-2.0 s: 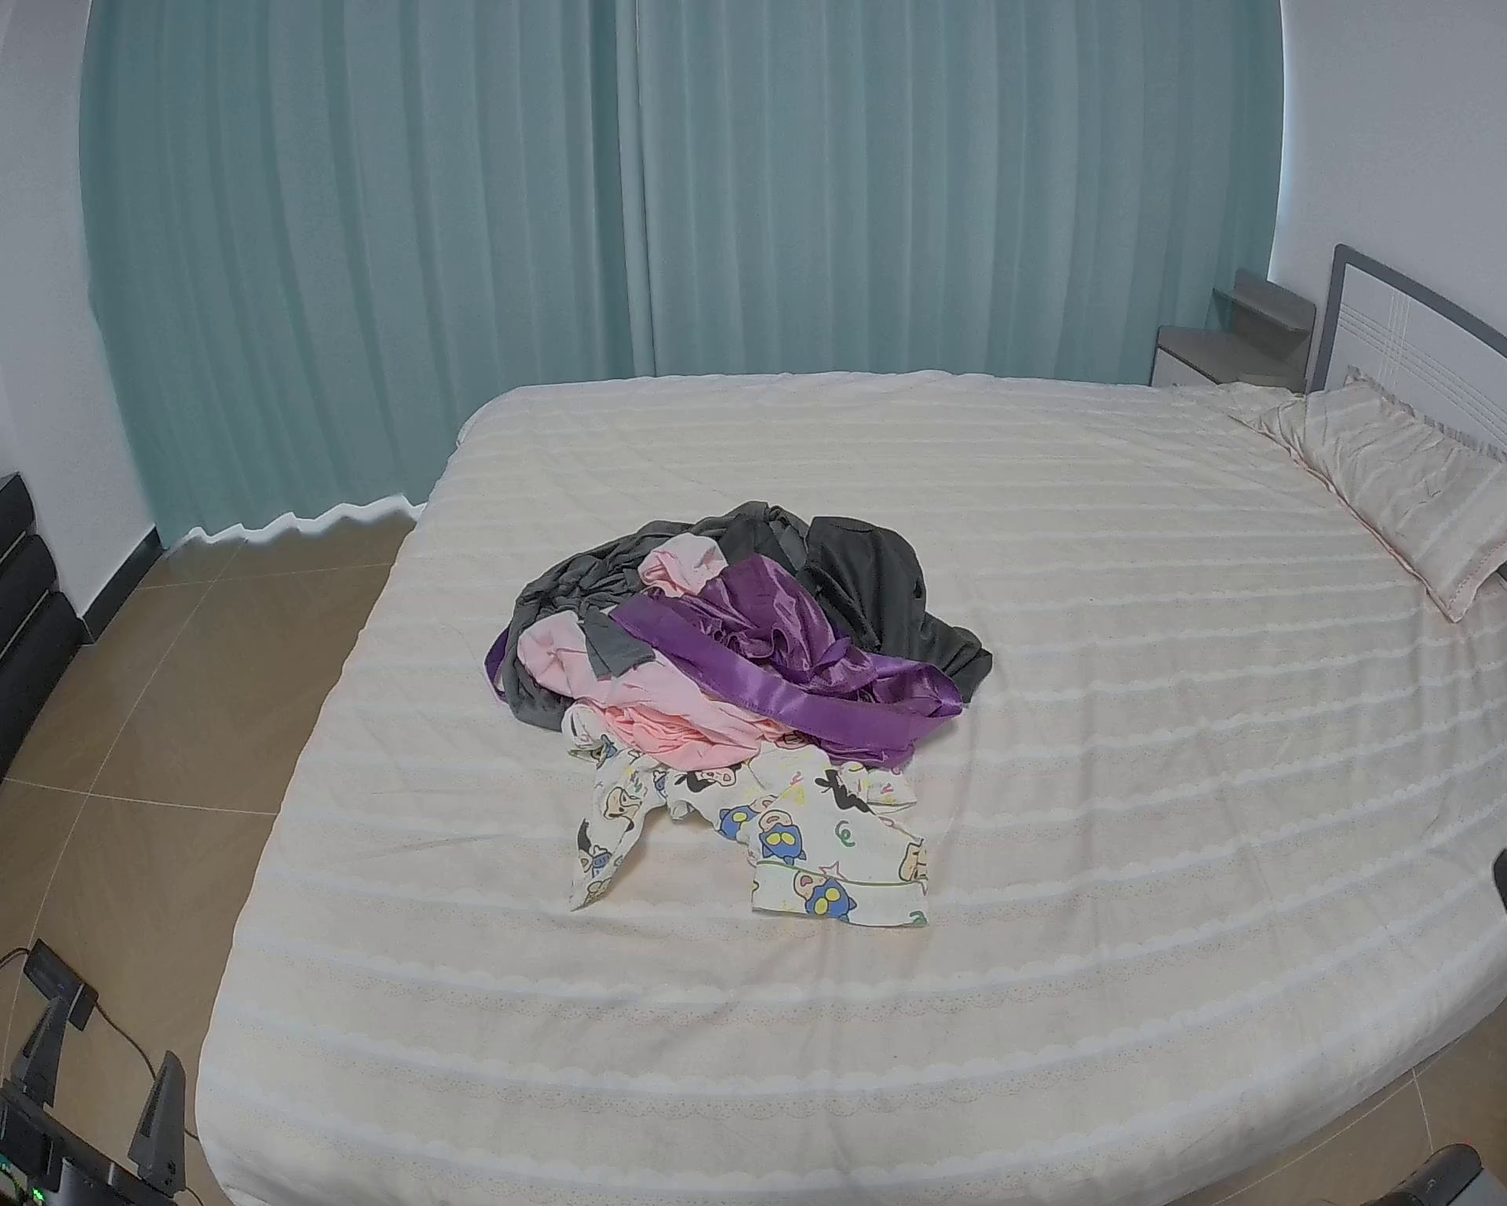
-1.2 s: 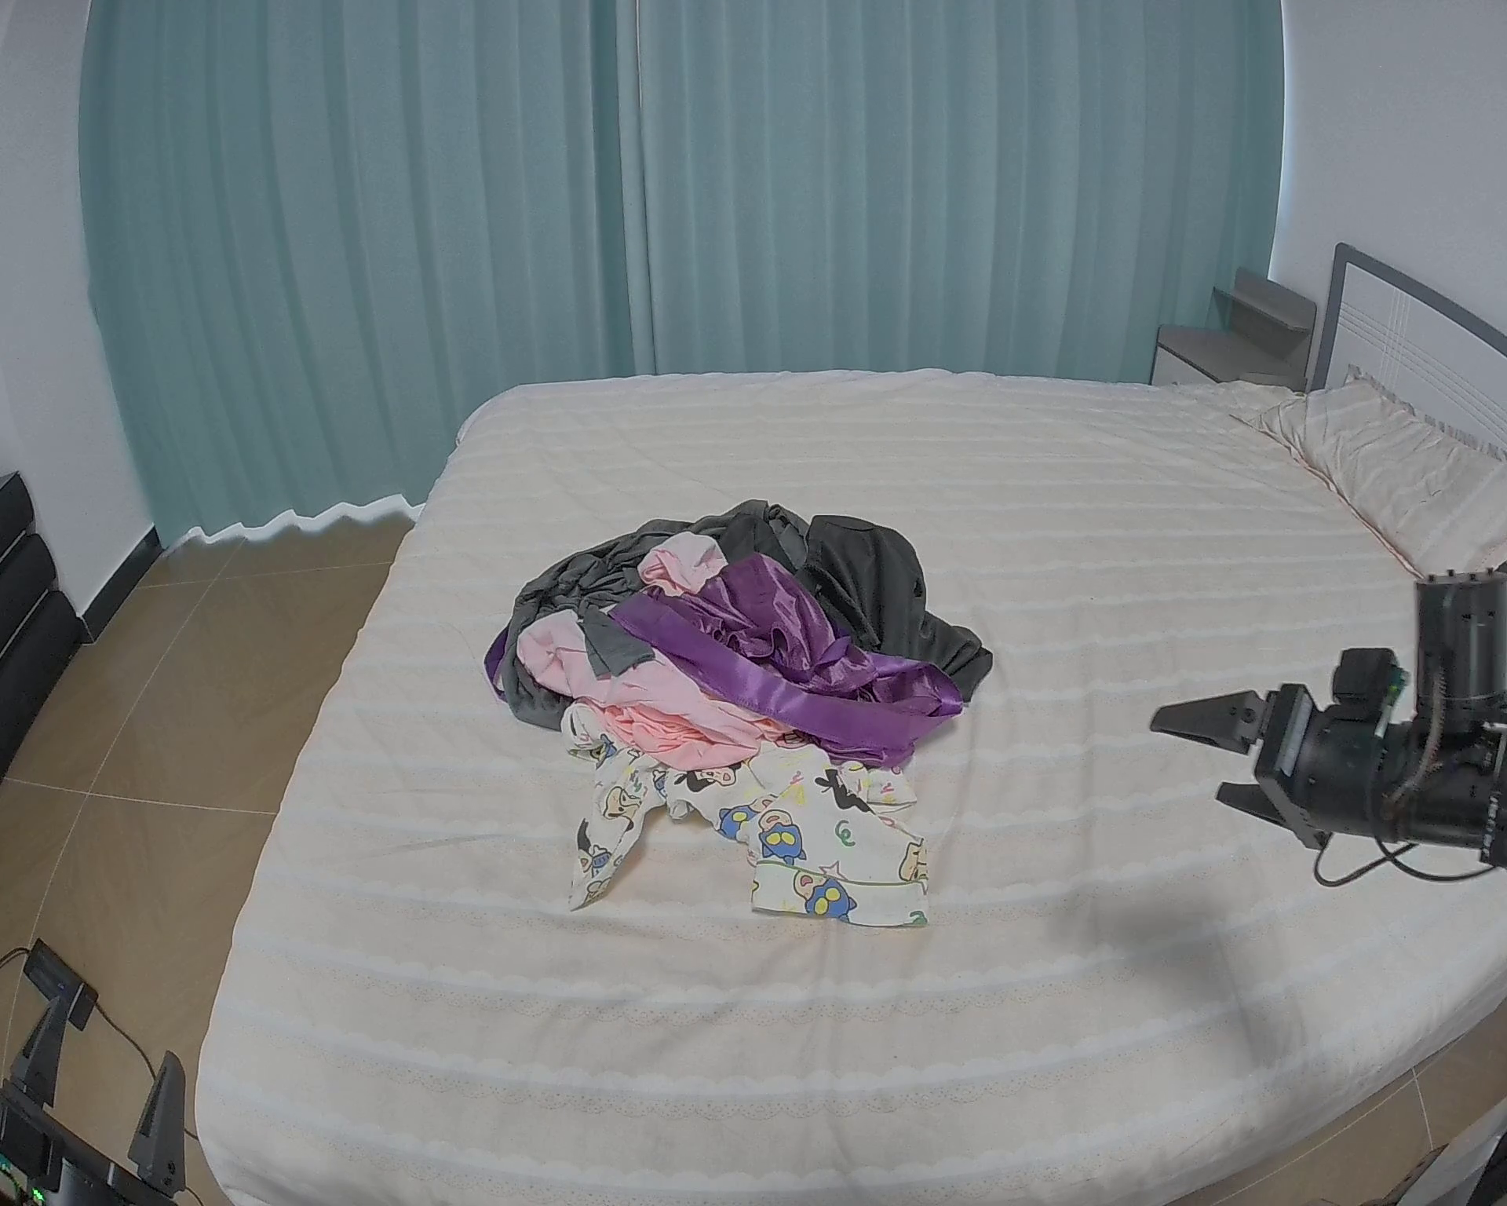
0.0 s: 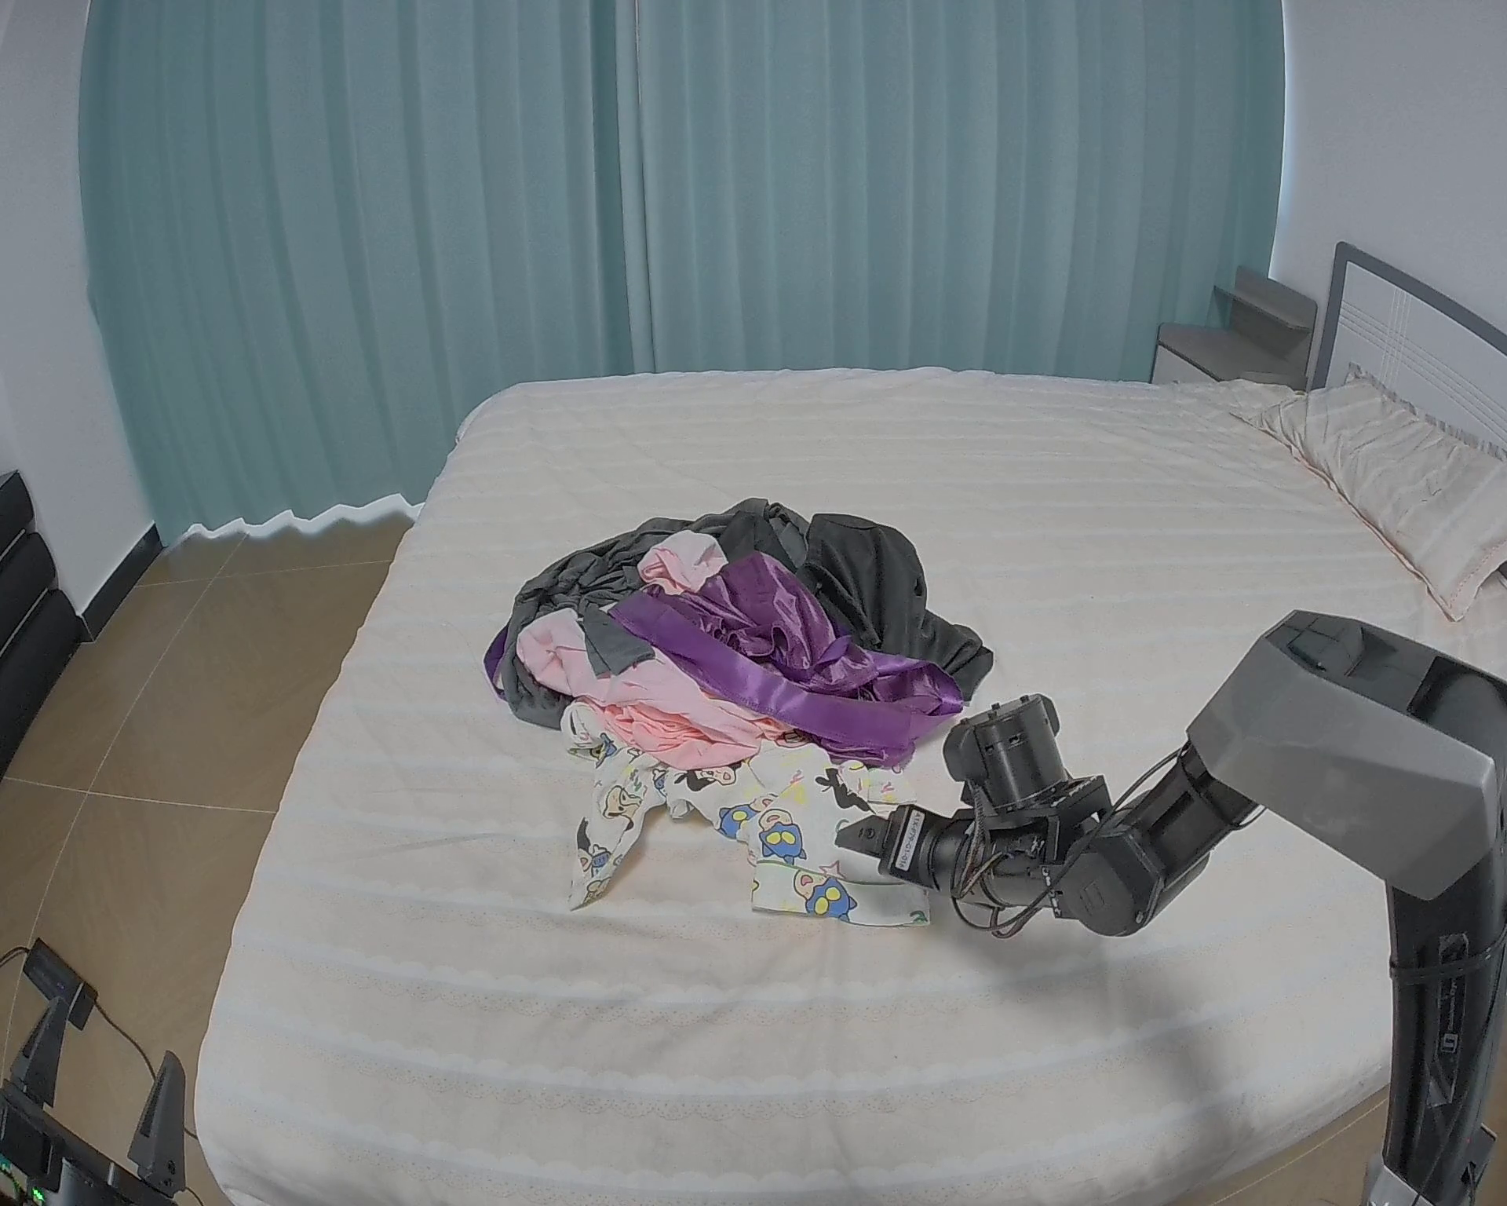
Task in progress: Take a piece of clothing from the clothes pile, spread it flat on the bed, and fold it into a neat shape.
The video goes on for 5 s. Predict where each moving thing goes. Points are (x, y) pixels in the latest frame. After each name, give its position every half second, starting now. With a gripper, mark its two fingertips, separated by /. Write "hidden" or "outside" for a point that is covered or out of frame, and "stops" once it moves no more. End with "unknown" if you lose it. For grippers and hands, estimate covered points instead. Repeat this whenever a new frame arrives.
white cartoon-print pajama shirt: (753, 815) (751, 815) (758, 820) (764, 826) (780, 842) (831, 876) (871, 912) (905, 922) (921, 921) stops
pink garment: (650, 681) (650, 681) (652, 686) (654, 691) (660, 696) (681, 712) (708, 739) (720, 743) stops
purple satin garment: (789, 662) (789, 662) (791, 665) (793, 668) (797, 671) (815, 679) (829, 694) stops
robot's left gripper: (65, 1003)/(170, 1055) (65, 1002)/(170, 1055) (65, 1002)/(170, 1055) (65, 1002)/(170, 1055) (65, 1002)/(170, 1055) (65, 1002)/(170, 1055) (77, 1000)/(193, 1075) (22, 876)/(119, 961) (314, 904)/(424, 1018) (521, 935)/(637, 1026) (606, 931)/(721, 1000)
robot's right gripper: (845, 839)/(940, 874) (782, 865)/(883, 885) (836, 883)/(843, 884) (885, 915)/(894, 916) (919, 952)/(928, 952) (1044, 969)/(1052, 969) (1152, 994)/(1156, 992) (1210, 938)/(1212, 936) (1231, 874)/(1231, 873) (1211, 867)/(1211, 866) (1193, 829)/(1194, 829)

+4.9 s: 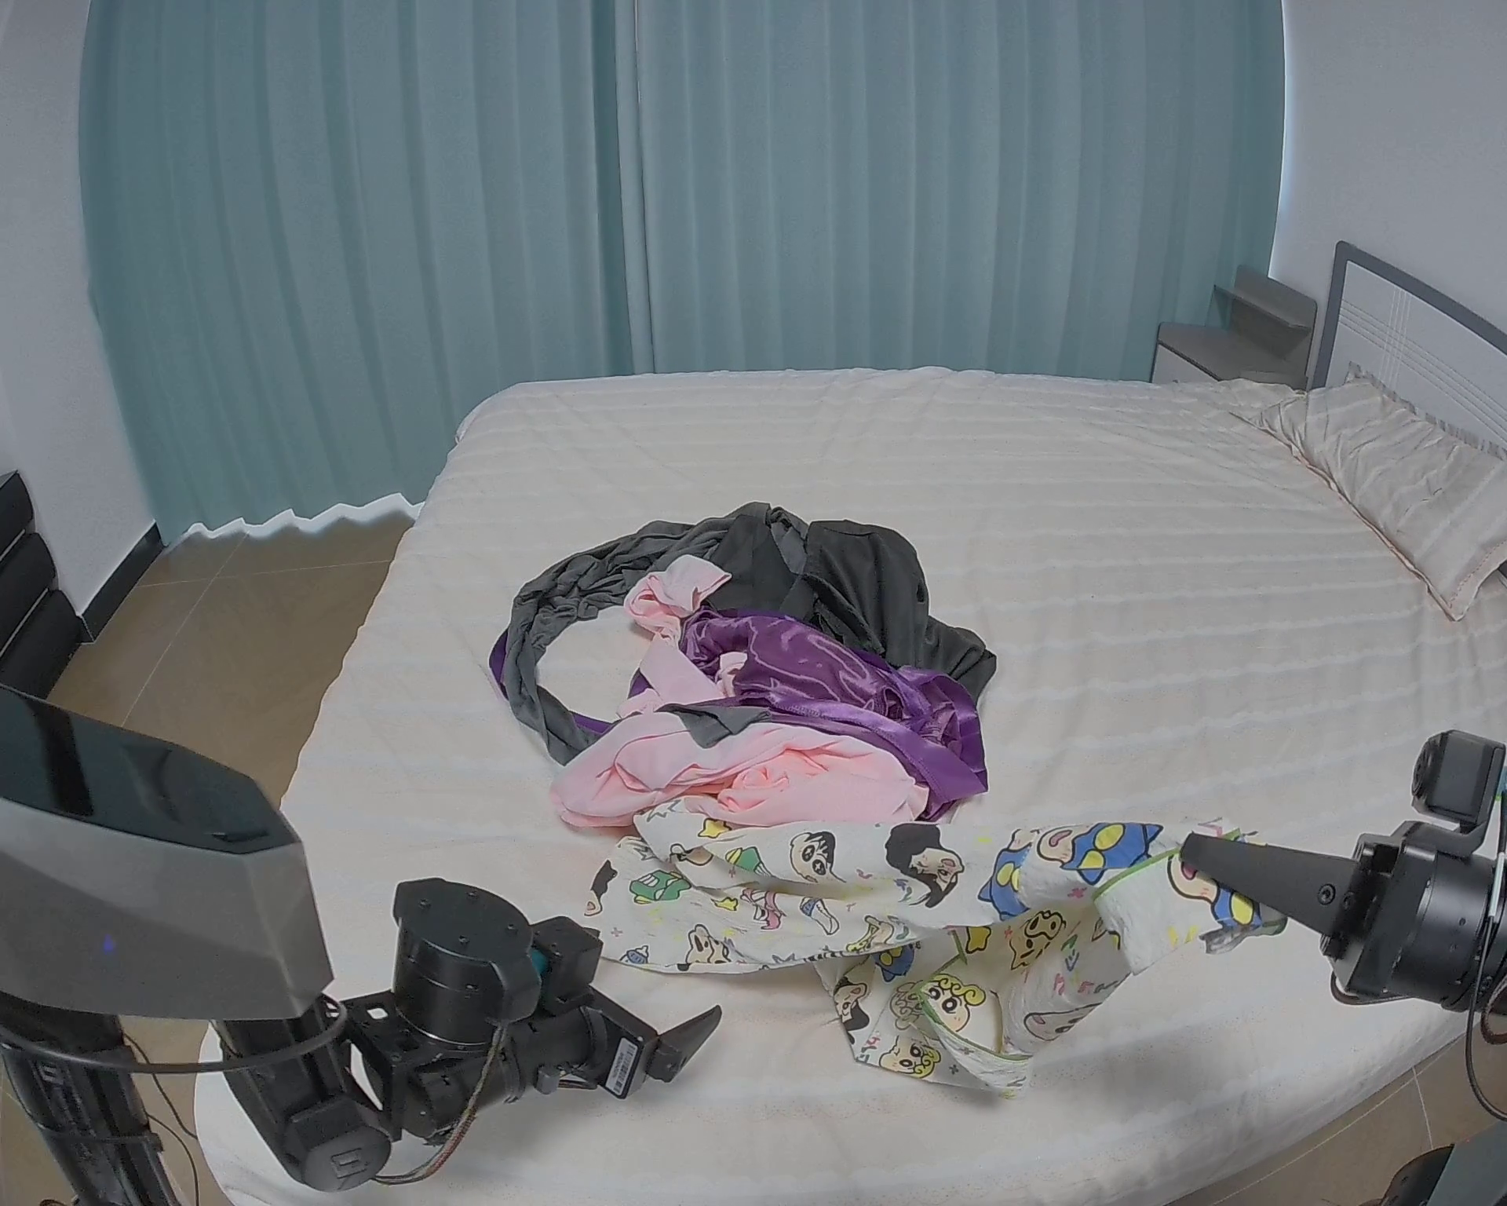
white cartoon-print pajama shirt: (923, 916) (930, 894) (938, 880) (928, 867) (874, 774) (829, 652) (854, 792) (850, 865) (844, 856) (847, 835) (851, 824)
pink garment: (723, 742) (723, 742) (723, 742) (724, 746) (718, 760) hidden (713, 756) (713, 756) (713, 741) (717, 722) (697, 718)
purple satin garment: (834, 695) (834, 695) (834, 695) (832, 695) (829, 695) hidden (796, 704) (796, 708) (796, 692) (800, 669) (784, 664)
robot's left gripper: (593, 935)/(708, 1007) (652, 894)/(764, 954) (671, 884)/(708, 899) (609, 827)/(615, 828) (634, 626)/(640, 625) (526, 252)/(533, 248) (606, 538)/(612, 535) (595, 708)/(601, 706) (601, 713)/(606, 710) (600, 708)/(605, 705) (613, 711)/(617, 708)
robot's right gripper: (1191, 847)/(1192, 846) (1201, 778)/(1202, 779) (1210, 742)/(1210, 744) (1163, 743)/(1167, 745) (1058, 502)/(1062, 510) (1177, 162)/(1177, 175) (1042, 434)/(1045, 444) (1032, 627)/(1036, 634) (1009, 639)/(1013, 646) (1042, 654)/(1045, 660) (1081, 616)/(1083, 623)

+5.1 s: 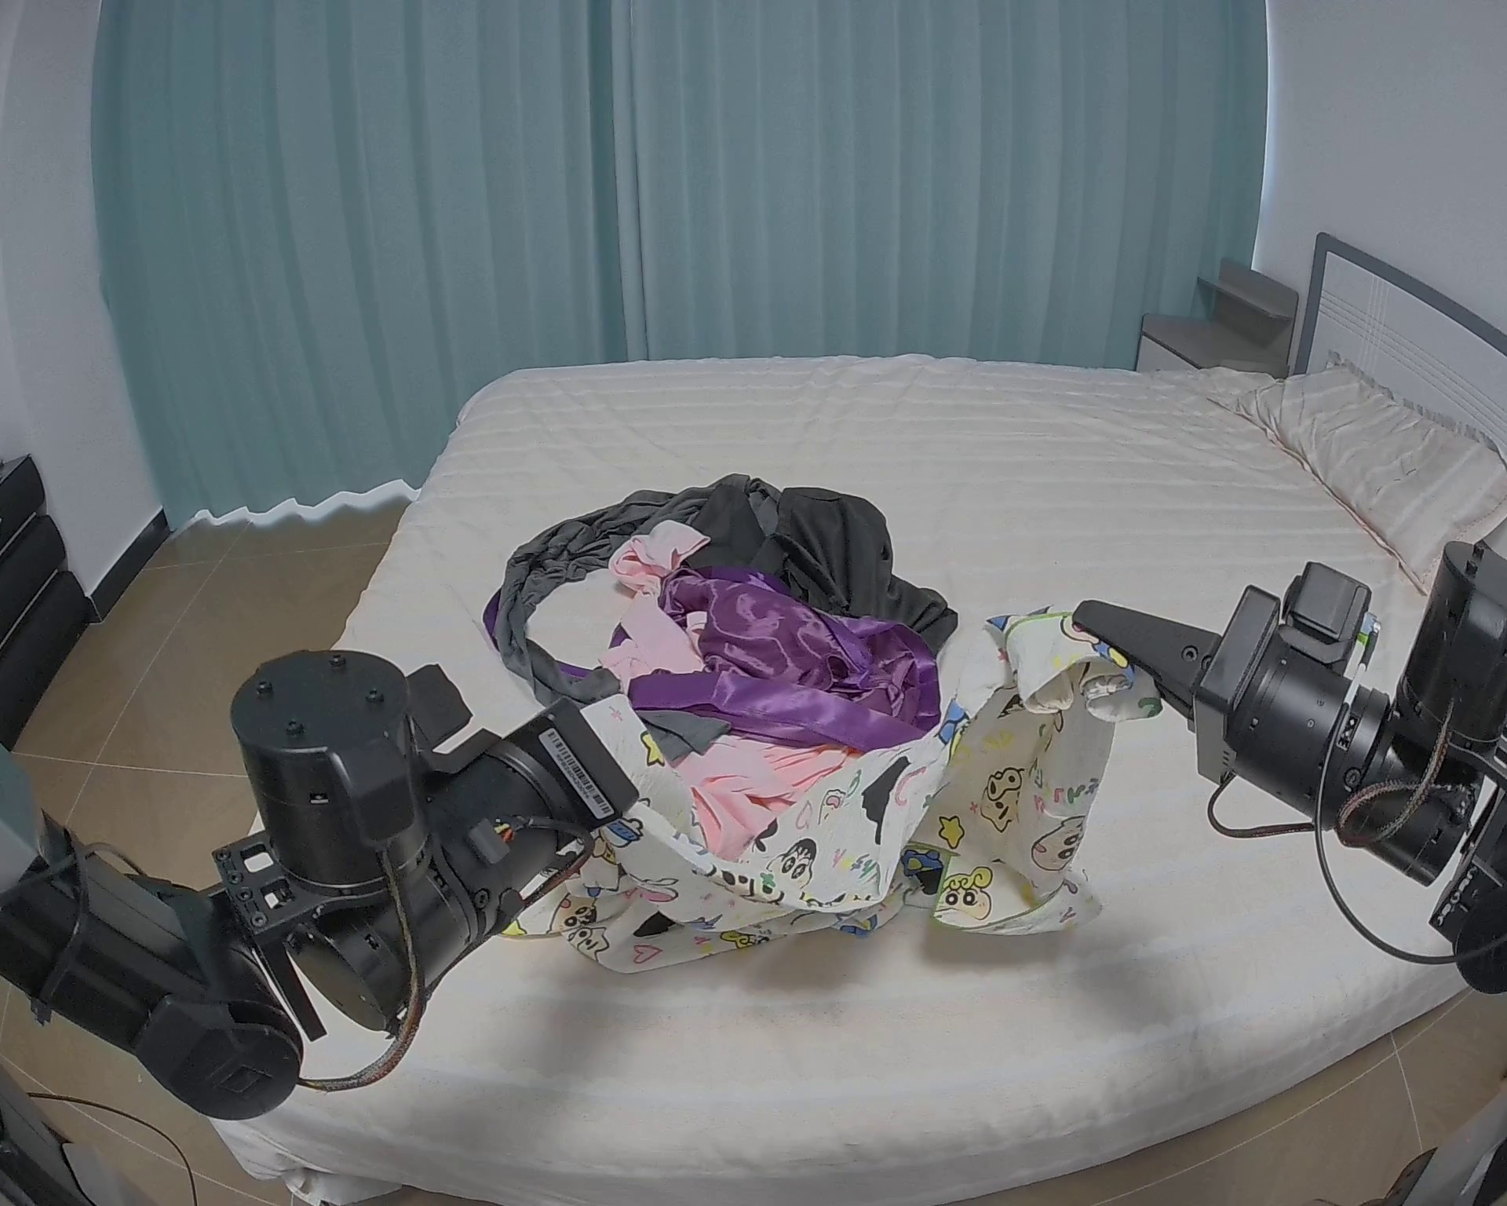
white cartoon-print pajama shirt: (852, 822) (843, 822) (833, 829) (819, 823) (817, 816) (829, 817) (836, 827) (843, 836) (895, 808) (914, 829) (878, 817)
pink garment: (692, 718) (607, 718) (518, 726) (430, 732) (351, 740) (275, 754) (214, 766) (186, 775) (210, 740) (228, 711) (228, 711)
purple satin garment: (779, 664) (692, 667) (601, 670) (510, 672) (420, 677) (330, 685) (257, 685) (231, 688) (257, 652) (278, 627) (278, 627)
robot's left gripper: (613, 712)/(618, 709) (613, 713)/(618, 710) (611, 712)/(616, 709) (621, 671)/(626, 667) (625, 656)/(630, 653) (627, 654)/(632, 651) (632, 668)/(637, 665) (626, 688)/(631, 685) (600, 674)/(606, 671) (423, 582)/(429, 580) (291, 571)/(296, 568)
robot's right gripper: (1085, 613)/(1088, 620) (1091, 610)/(1093, 617) (1109, 592)/(1111, 600) (1136, 575)/(1138, 582) (1163, 553)/(1165, 561) (1179, 535)/(1180, 543) (1185, 527)/(1186, 535) (1188, 529)/(1190, 537) (1240, 523)/(1238, 530) (1404, 471)/(1395, 477) outside

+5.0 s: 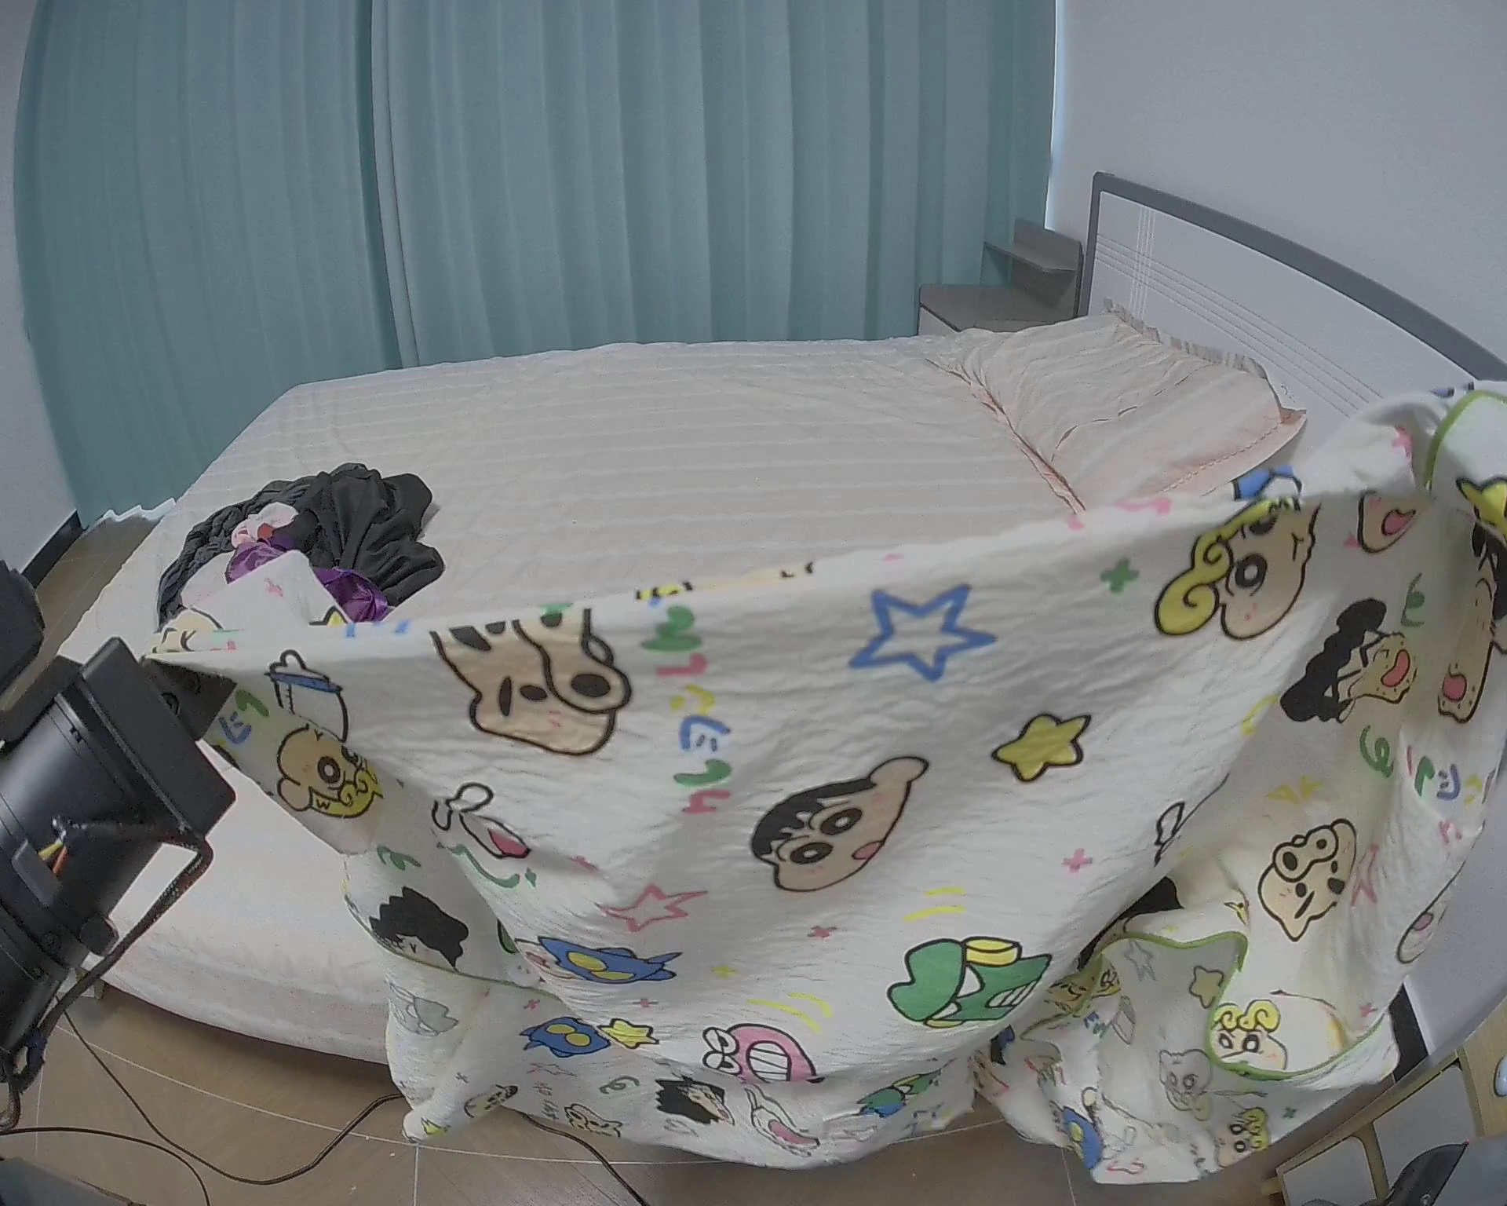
white cartoon-print pajama shirt: (878, 817) (895, 796) (867, 766) (856, 843) (847, 894) (836, 929) (828, 954) (821, 962) stops
pink garment: (228, 711) (228, 711) (205, 744) (188, 788) (169, 821) (159, 834) stops
purple satin garment: (278, 627) (278, 627) (252, 660) (233, 698) (213, 731) (203, 743) stops
robot's left gripper: (291, 571)/(296, 568) (356, 614)/(361, 612) (459, 557)/(465, 554) (546, 598)/(551, 596) (578, 654)/(583, 652) (589, 711)/(594, 709) (555, 753)/(621, 721) (454, 743)/(536, 692) (425, 718)/(507, 660) (420, 794)/(508, 713) (451, 861)/(532, 769)
robot's right gripper: outside (1326, 339)/(1323, 348) (1200, 343)/(1201, 350) (1116, 425)/(1119, 431) (1064, 507)/(1068, 512) (1037, 584)/(1041, 589) (968, 616)/(1009, 663) (987, 586)/(1036, 656) (1080, 651)/(1124, 724) (1153, 804)/(1195, 858) (1127, 887)/(1179, 915)

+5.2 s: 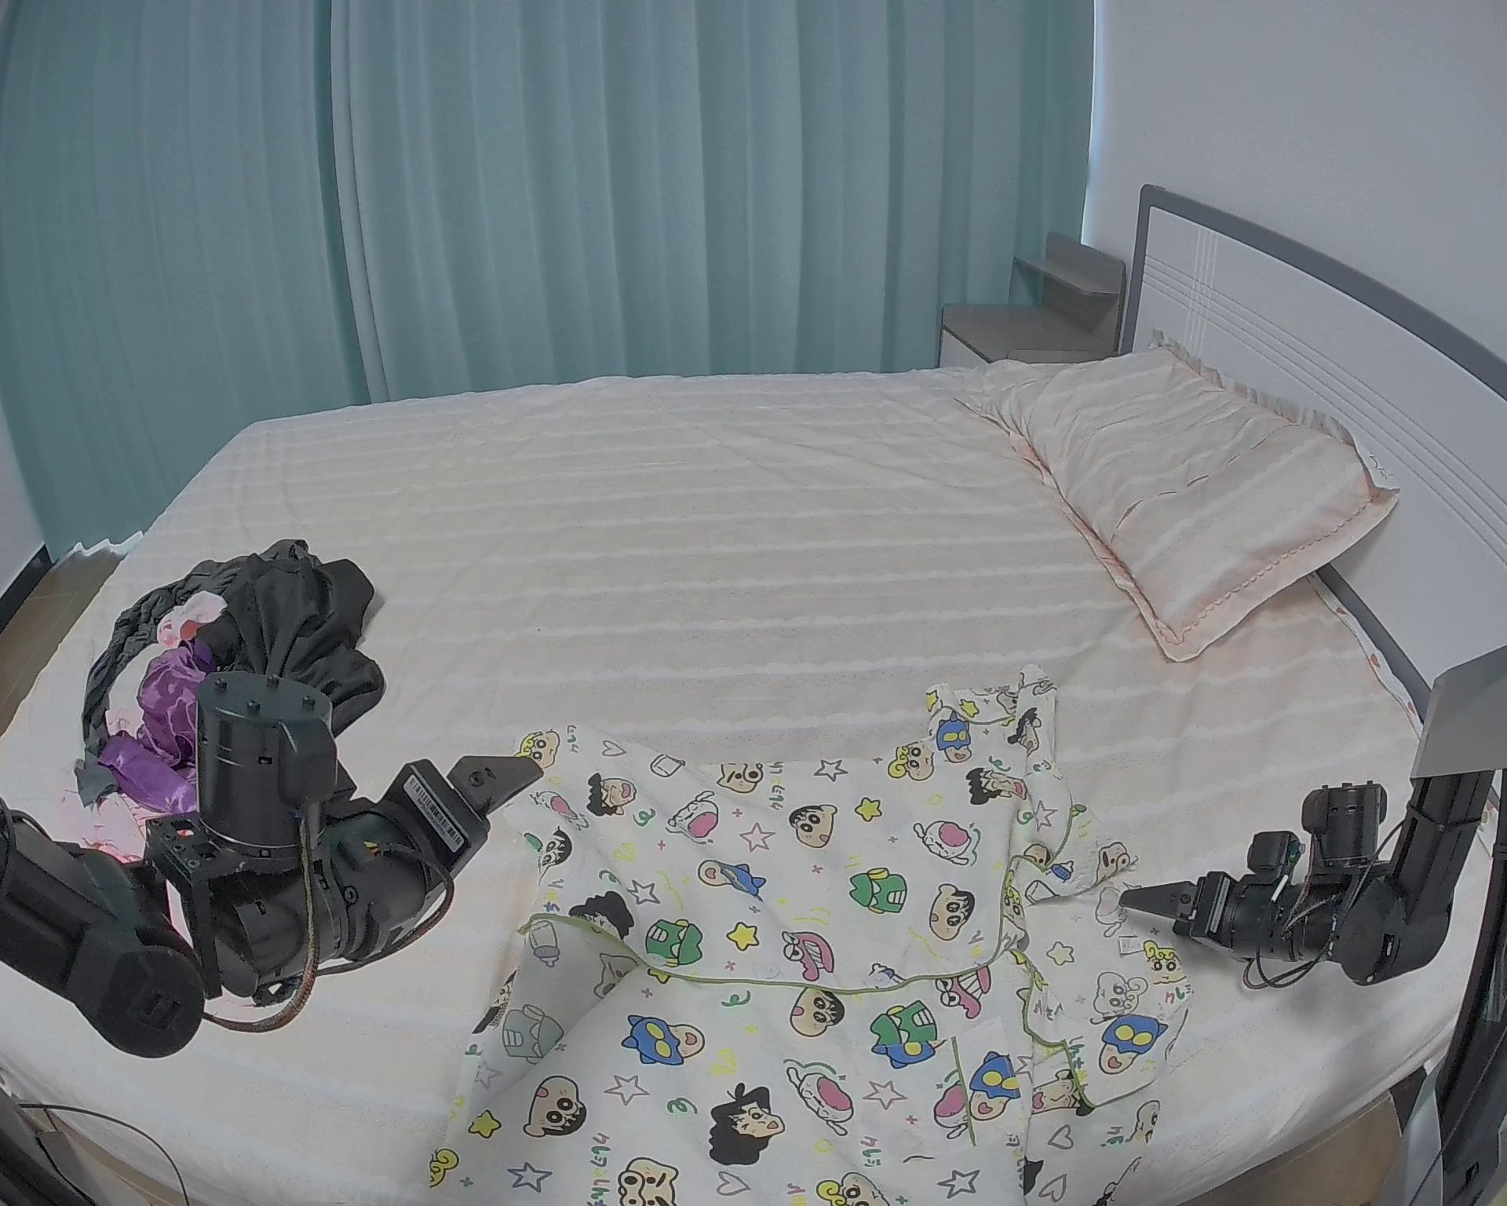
white cartoon-print pajama shirt: (817, 963) (820, 963) (824, 962) (834, 960) (853, 954) (870, 953) (878, 954) (882, 954) (885, 954) (883, 942) (876, 912)
pink garment: (158, 836) (158, 836) (158, 836) (158, 836) (158, 836) (158, 836) (158, 836) (158, 836) (158, 836) (165, 822) (179, 801)
purple satin garment: (203, 744) (203, 744) (203, 744) (203, 744) (203, 744) (203, 744) (203, 744) (203, 744) (203, 744) (212, 733) (228, 711)
robot's left gripper: (453, 866)/(533, 772) (454, 868)/(535, 775) (456, 872)/(537, 780) (455, 874)/(537, 783) (455, 876)/(537, 786) (469, 901)/(555, 816) (487, 933)/(578, 856) (497, 957)/(592, 885) (508, 977)/(606, 910) (522, 997)/(623, 933) (526, 1001)/(644, 979)
robot's right gripper: (1124, 899)/(1175, 927) (1110, 912)/(1159, 938) (1149, 915)/(1151, 916) (1212, 878)/(1214, 880) (1247, 855)/(1249, 857) (1261, 848)/(1263, 850) (1272, 839)/(1274, 841) (1277, 840)/(1279, 841) (1255, 822)/(1293, 862) (1215, 851)/(1261, 887) (1205, 860)/(1251, 893)

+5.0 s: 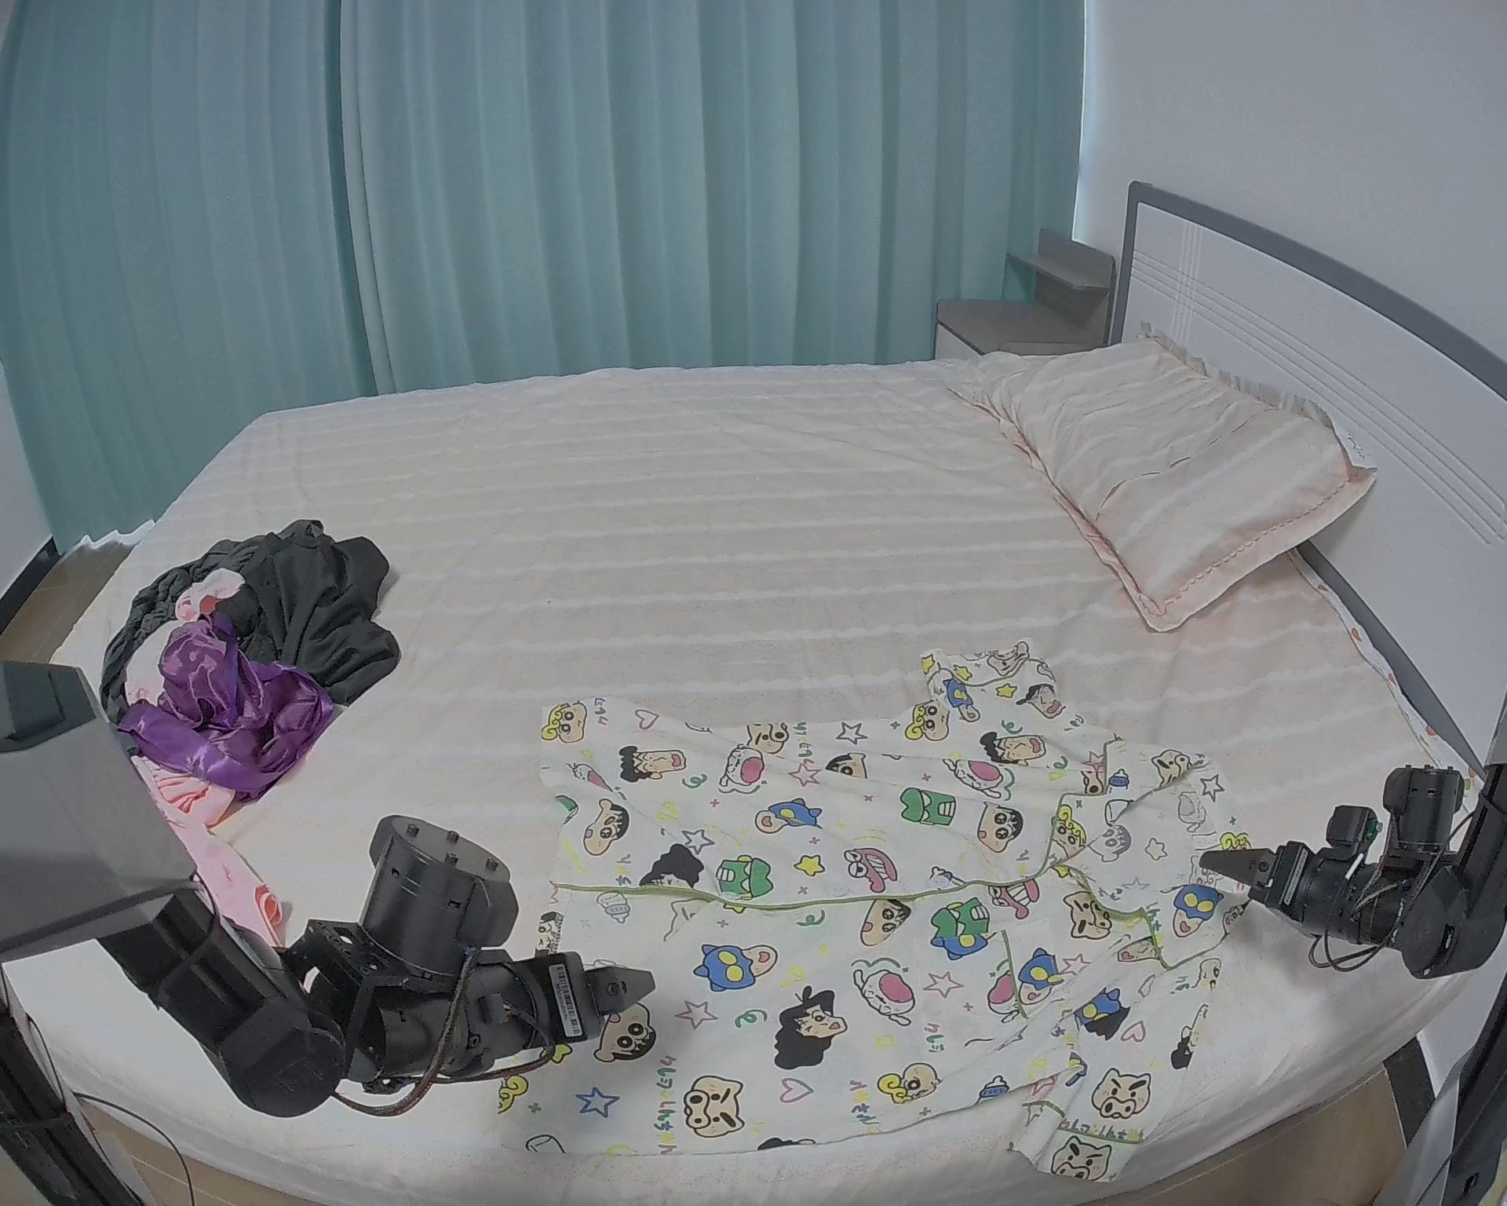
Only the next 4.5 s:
robot's left gripper: (526, 1001)/(644, 979) (563, 998)/(674, 1016) (572, 1022)/(650, 1040) (613, 1024)/(618, 1025) (689, 1077)/(695, 1080) (666, 1082)/(748, 1120) (683, 1105)/(801, 1165) (692, 1150)/outside (662, 1149)/outside (659, 1189)/outside

